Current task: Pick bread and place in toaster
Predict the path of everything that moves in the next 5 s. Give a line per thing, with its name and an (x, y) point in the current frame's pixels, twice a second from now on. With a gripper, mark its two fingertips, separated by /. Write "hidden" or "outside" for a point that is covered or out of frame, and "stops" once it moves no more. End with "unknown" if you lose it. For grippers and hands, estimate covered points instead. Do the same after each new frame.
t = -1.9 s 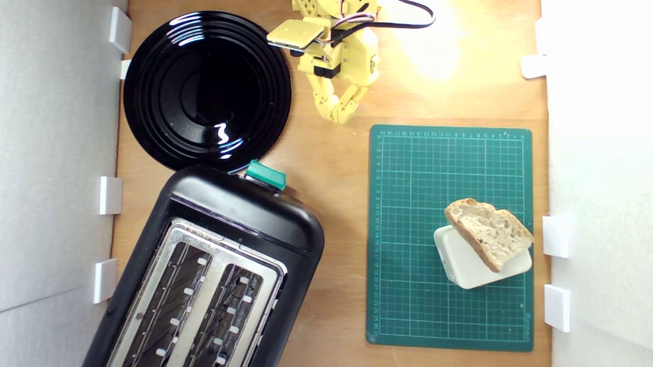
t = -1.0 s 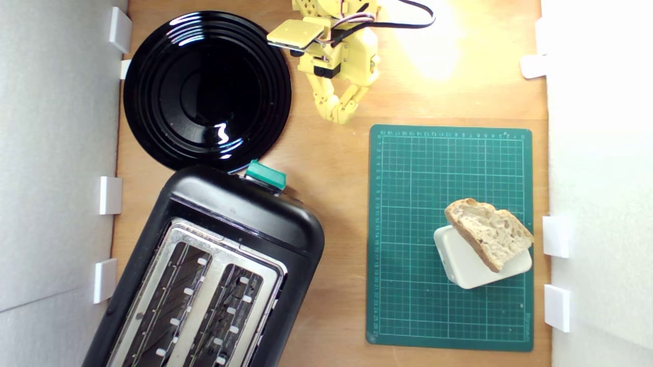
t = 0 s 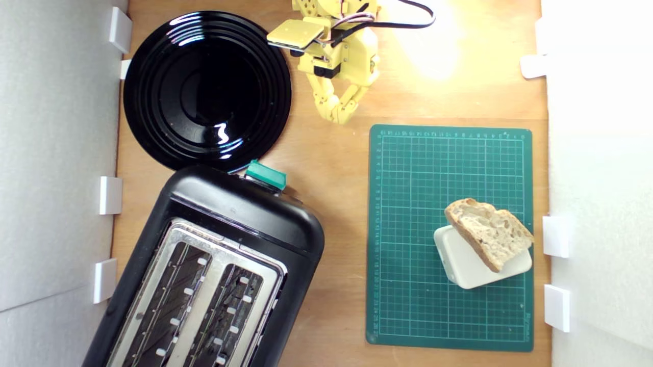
yellow robot gripper: (331, 119)/(338, 122) (331, 119)/(338, 122) (331, 119)/(338, 122) (331, 121)/(339, 124) (337, 131)/(345, 134) (353, 155)/(362, 158) (381, 169)/(389, 172) (421, 165)/(430, 167) (423, 167)/(436, 171) (425, 174)/(449, 183) (430, 191)/(456, 202)

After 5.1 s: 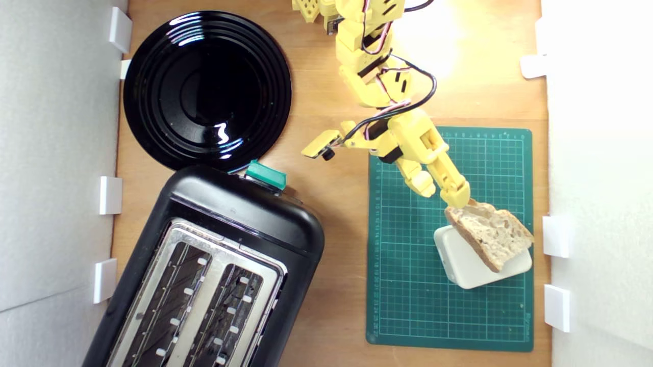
slice of bread: (490, 232) (490, 232) (490, 232) (490, 232) (491, 233) (493, 234) (499, 238) (496, 250) (484, 270) (452, 276) (394, 219)
yellow robot gripper: (431, 195)/(457, 206) (439, 207)/(465, 219) (446, 210)/(475, 221) (453, 213)/(484, 223) (455, 214)/(483, 222) (456, 214)/(480, 221) (463, 217)/(485, 224) (460, 225)/(484, 233) (441, 233)/(476, 242) (398, 225)/(459, 234) (344, 168)/(421, 172)

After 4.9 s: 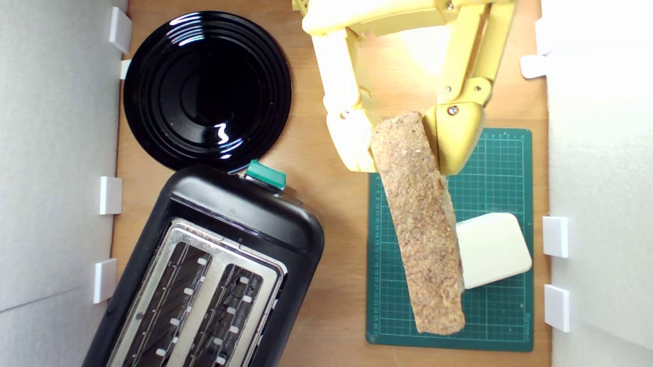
slice of bread: (419, 222) (293, 207) (173, 179) (157, 226) (146, 272) (153, 291) (154, 287) (166, 291) (164, 288) (167, 290) (171, 297)
yellow robot gripper: (365, 170)/(445, 173) (259, 157)/(325, 168) (155, 125)/(212, 155) (139, 175)/(192, 204) (129, 224)/(179, 251) (131, 247)/(180, 272) (128, 245)/(174, 269) (139, 256)/(184, 275) (136, 255)/(180, 274) (140, 259)/(183, 278) (147, 268)/(187, 287)

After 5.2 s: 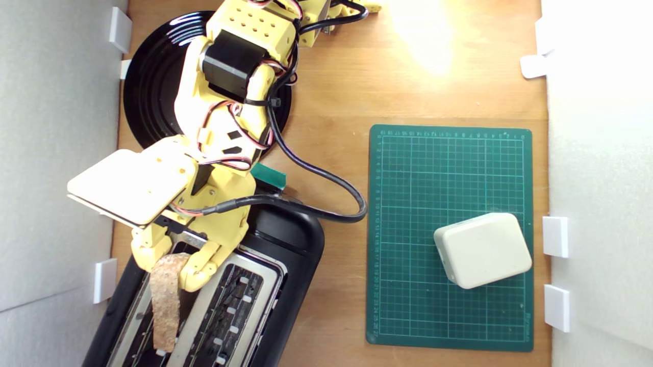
yellow robot gripper: (147, 270)/(186, 291) (140, 272)/(183, 296) (166, 256)/(217, 279) (193, 239)/(252, 263) (247, 206)/(294, 225) (307, 170)/(337, 182) (368, 134)/(381, 139) (359, 129)/(370, 134) (350, 124)/(359, 128) (342, 121)/(350, 125) (335, 121)/(342, 124)

